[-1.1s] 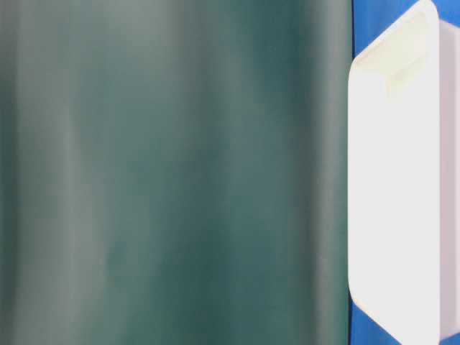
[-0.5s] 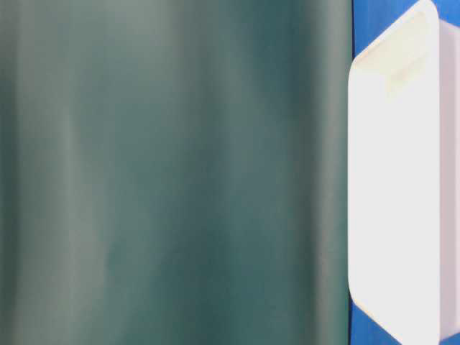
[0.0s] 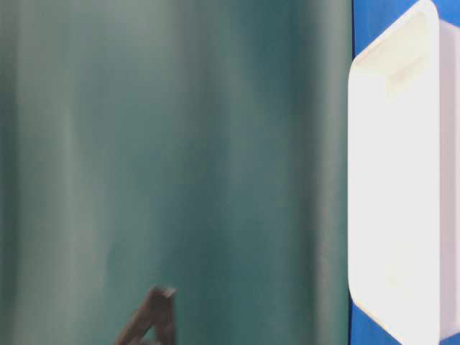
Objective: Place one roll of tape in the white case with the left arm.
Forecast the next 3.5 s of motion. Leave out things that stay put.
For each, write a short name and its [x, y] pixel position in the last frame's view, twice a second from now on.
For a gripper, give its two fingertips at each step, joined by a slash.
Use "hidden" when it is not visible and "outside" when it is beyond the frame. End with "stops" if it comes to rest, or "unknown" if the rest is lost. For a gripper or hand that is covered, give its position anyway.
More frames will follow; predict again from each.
orange tape roll: hidden hidden hidden hidden hidden [352, 171] [376, 179] [412, 180]
black robot gripper: [157, 290]/[171, 292] [349, 207]/[386, 237] outside outside outside [363, 168]/[380, 173] [388, 172]/[397, 174] [426, 175]/[434, 178]

